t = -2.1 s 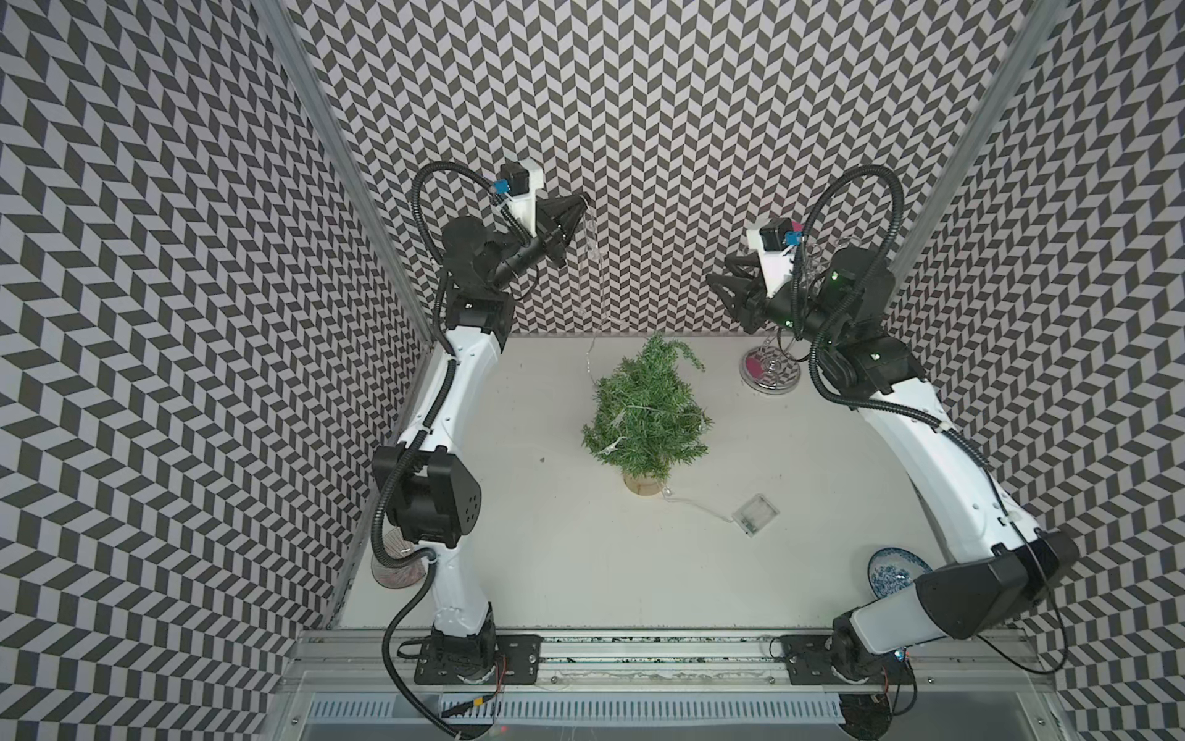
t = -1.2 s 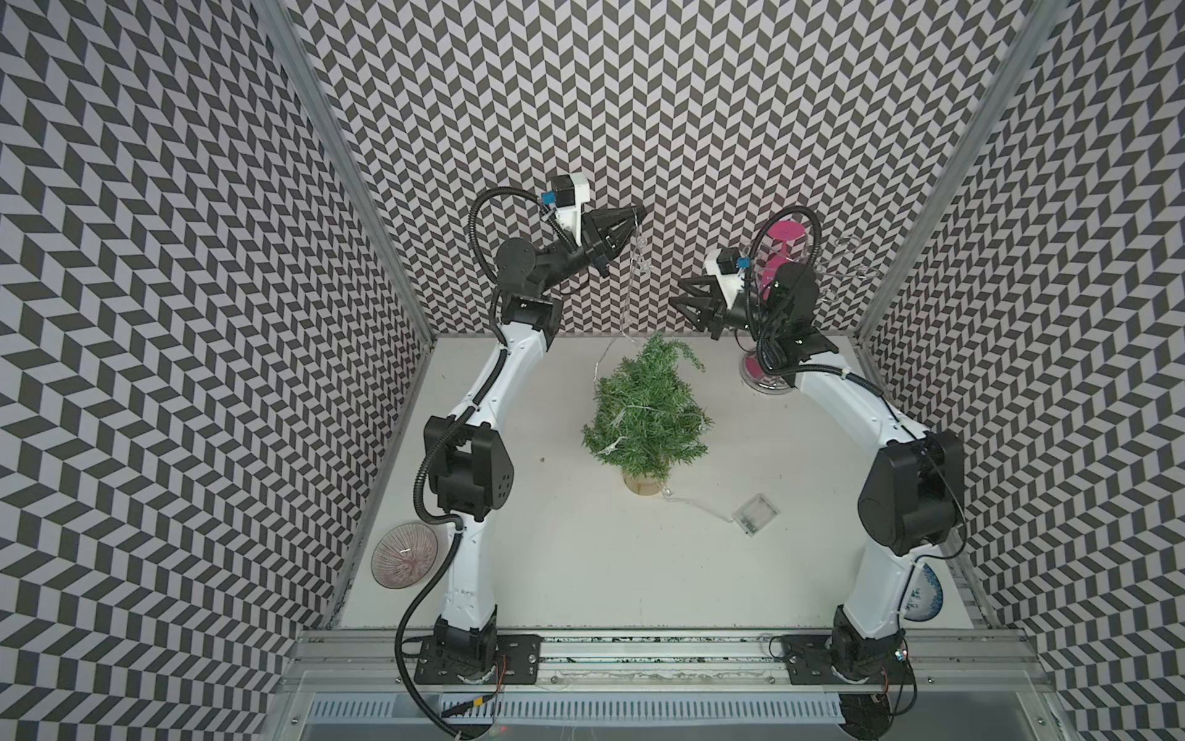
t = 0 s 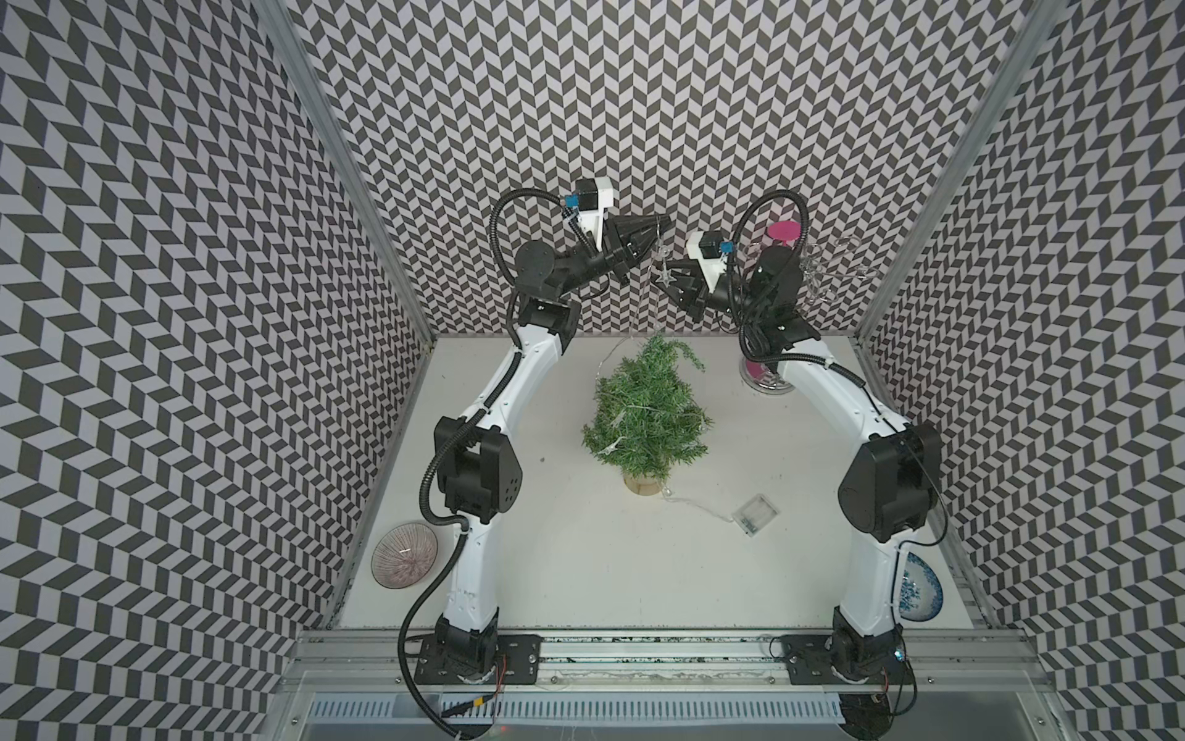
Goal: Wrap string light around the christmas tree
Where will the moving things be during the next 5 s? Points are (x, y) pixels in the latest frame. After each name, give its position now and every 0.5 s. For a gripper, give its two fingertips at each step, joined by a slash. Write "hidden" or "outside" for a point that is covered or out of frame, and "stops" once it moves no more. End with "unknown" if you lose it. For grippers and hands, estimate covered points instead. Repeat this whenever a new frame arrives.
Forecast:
string light: (635, 391) (635, 391) (636, 391) (644, 391) (667, 387) (684, 388) (693, 397) (694, 406) (679, 423) (650, 425) (644, 419)
robot's left gripper: (670, 218)/(670, 219) (668, 212)/(669, 214) (664, 218)/(667, 224) (643, 229)/(653, 249) (608, 246)/(622, 265) (578, 237)/(594, 262) (567, 251)/(584, 276) (555, 253)/(575, 282) (547, 270)/(570, 299) (514, 286)/(539, 307) (510, 289)/(534, 310)
robot's right gripper: (651, 274)/(656, 264) (649, 280)/(653, 272) (679, 256)/(680, 255) (729, 204)/(730, 204) (762, 191)/(762, 191) (842, 172)/(843, 172) (821, 226)/(821, 226) (829, 267)/(830, 266) (719, 332)/(720, 332) (636, 313)/(636, 312) (630, 279)/(630, 278)

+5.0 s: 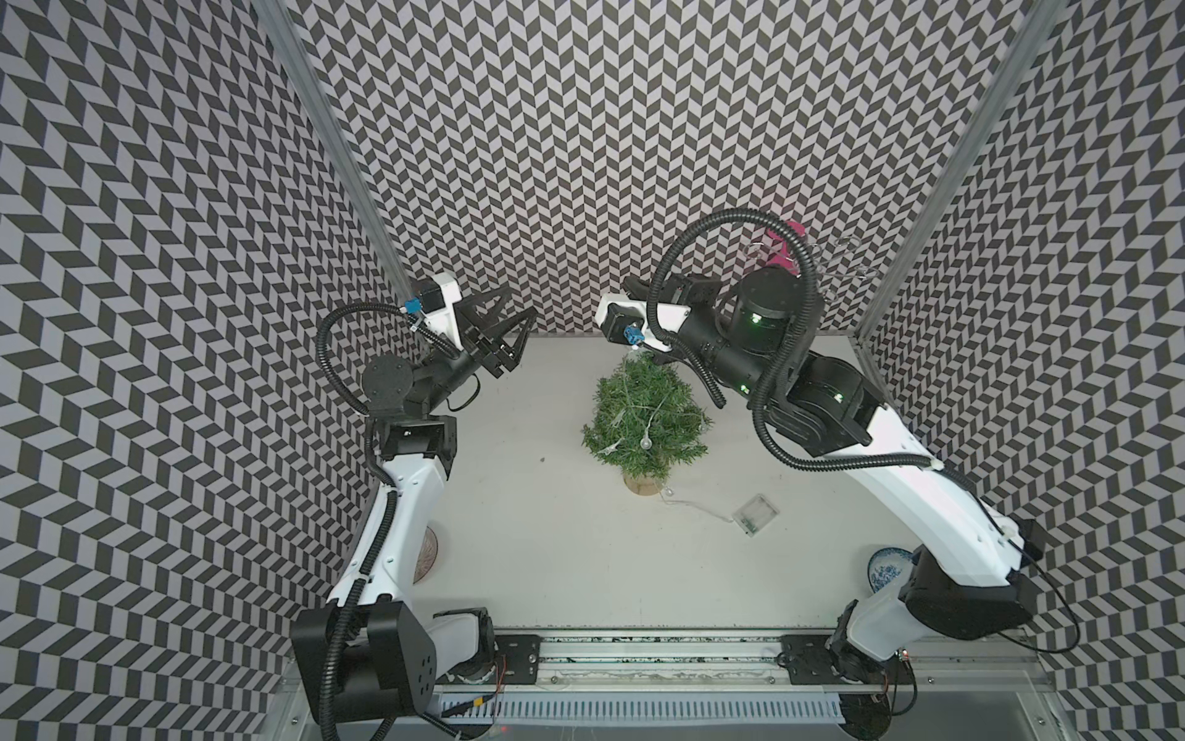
robot's left gripper: (510, 289)/(534, 310) (509, 293)/(533, 312) (510, 293)/(533, 312) (510, 294)/(533, 313) (511, 296)/(534, 315) (512, 301)/(534, 319) (512, 301)/(534, 320) (512, 303)/(535, 321) (513, 317)/(537, 335) (463, 371)/(501, 370) (446, 417)/(490, 407)
robot's right gripper: (630, 279)/(630, 278) (640, 263)/(640, 263) (655, 251)/(655, 251) (679, 254)/(679, 254) (678, 278)/(678, 278) (703, 299)/(704, 298) (700, 330)/(707, 321) (697, 343)/(713, 322) (738, 340)/(767, 317) (762, 381)/(812, 367) (796, 410)/(846, 417)

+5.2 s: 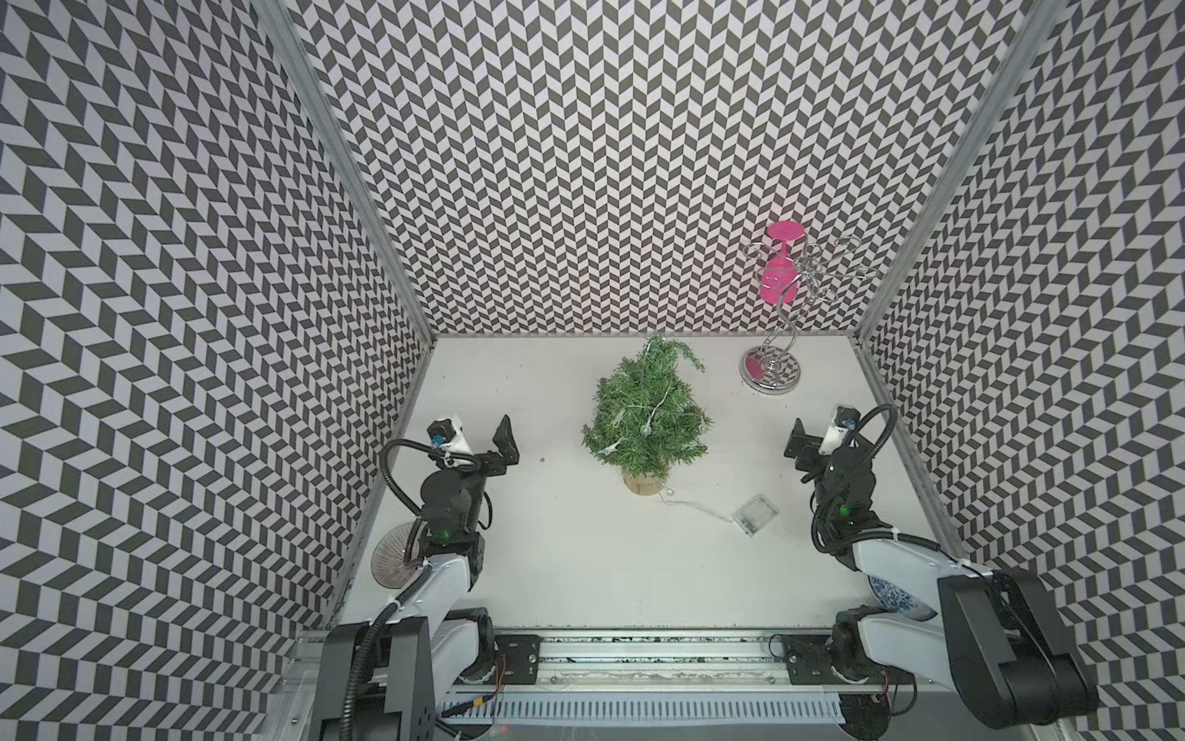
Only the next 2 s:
robot's left gripper: (461, 424)/(507, 417) (462, 445)/(511, 440) (488, 452)/(535, 458) (471, 423)/(519, 420) unknown
robot's right gripper: (799, 419)/(848, 428) (799, 437)/(848, 444) (786, 450)/(834, 452) (785, 418)/(833, 421) unknown

